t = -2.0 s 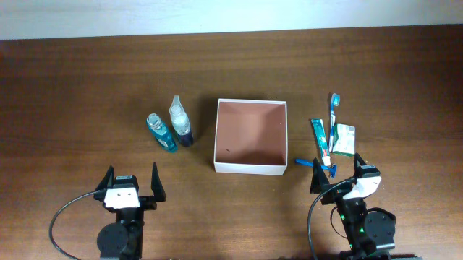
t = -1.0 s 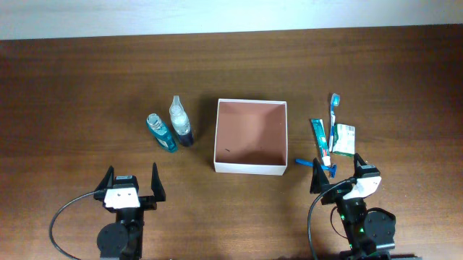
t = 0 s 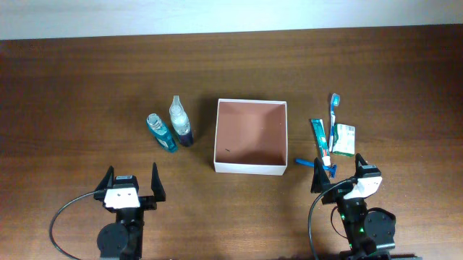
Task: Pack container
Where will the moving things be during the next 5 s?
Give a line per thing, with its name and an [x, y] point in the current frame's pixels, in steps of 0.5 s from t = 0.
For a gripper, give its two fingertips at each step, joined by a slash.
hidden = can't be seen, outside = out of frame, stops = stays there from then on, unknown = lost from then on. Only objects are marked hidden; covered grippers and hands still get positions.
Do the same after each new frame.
robot's right gripper: [317, 159]/[352, 156] [311, 162]/[343, 156] [328, 165]/[365, 165] [319, 150]/[357, 152] [316, 150]/[342, 148] [309, 145]/[328, 143] [313, 149]/[330, 147] [313, 145]/[329, 143] [313, 144]/[327, 142] [312, 143]/[326, 141] [312, 152]/[323, 150]

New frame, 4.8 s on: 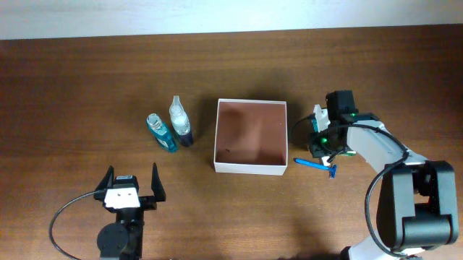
teal toothpaste tube: [320, 142] [319, 142] [322, 116] [284, 114] [269, 118] [269, 125] [266, 133] [267, 136] [268, 133] [267, 138] [268, 142]
robot's right gripper: [311, 150]/[324, 148] [318, 150]/[321, 150] [321, 126]/[321, 126] [273, 119]/[273, 119] [266, 129]/[267, 129] [269, 132]/[269, 132] [265, 140]/[265, 140] [265, 144]/[265, 144] [269, 140]/[269, 140] stops

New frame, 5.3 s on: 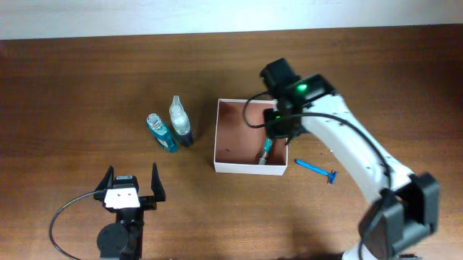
blue razor: [317, 170] [317, 170] [317, 170] [317, 170] [317, 170] [317, 170] [317, 170] [317, 170] [317, 170] [319, 167] [323, 161]
robot's right gripper: [280, 131]/[283, 131] [313, 140]/[315, 139] [313, 163]/[318, 161] [311, 158]/[315, 155] [323, 155]/[328, 153] [313, 156]/[333, 145] [319, 163]/[328, 152] [317, 171]/[325, 160] [315, 172]/[321, 164] [314, 170]/[319, 164] [317, 158]/[320, 156]

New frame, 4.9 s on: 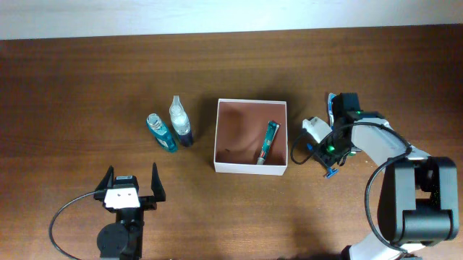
blue razor: [323, 161] [324, 160] [326, 153] [328, 143] [305, 121] [275, 119] [270, 124] [267, 129] [262, 134] [258, 139] [258, 140]
robot's right gripper: [316, 159]/[320, 156] [317, 158]/[324, 154] [325, 158]/[328, 157] [326, 150]/[326, 150] [309, 116]/[309, 116] [267, 119]/[267, 119] [268, 121]/[268, 121] [267, 131]/[267, 131] [265, 136]/[265, 136] [261, 138]/[270, 139] [285, 109]/[295, 110]

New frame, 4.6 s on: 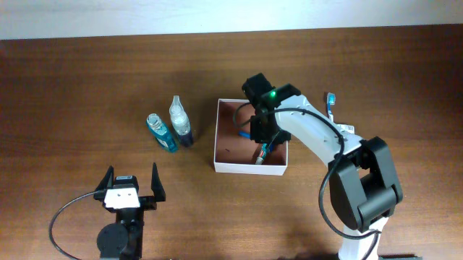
green and white packet: [344, 139] [344, 139] [344, 139] [344, 139] [344, 139] [344, 140] [345, 141] [346, 140] [341, 125] [310, 111] [277, 107]
robot's right gripper: [262, 138]/[272, 139] [302, 106]/[313, 107] [345, 114]/[356, 116] [336, 138]/[361, 142] [332, 147]/[357, 151] [336, 146]/[358, 149] [338, 150]/[356, 152] [340, 153]/[353, 155] [341, 137]/[354, 139] [305, 118]/[319, 120] [259, 126]/[273, 128]

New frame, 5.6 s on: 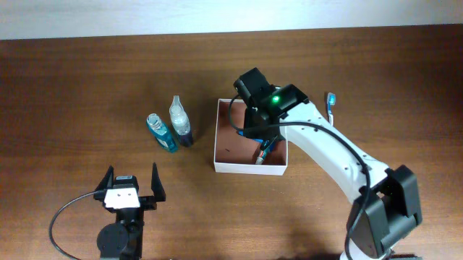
robot's right gripper: [254, 130]/[268, 131] [258, 136]/[272, 138] [259, 138]/[272, 140] [259, 144]/[273, 146] [259, 145]/[274, 147] [256, 145]/[277, 148] [253, 145]/[280, 148] [251, 144]/[280, 145] [247, 133]/[277, 133] [264, 119]/[296, 120] [317, 114]/[348, 119]

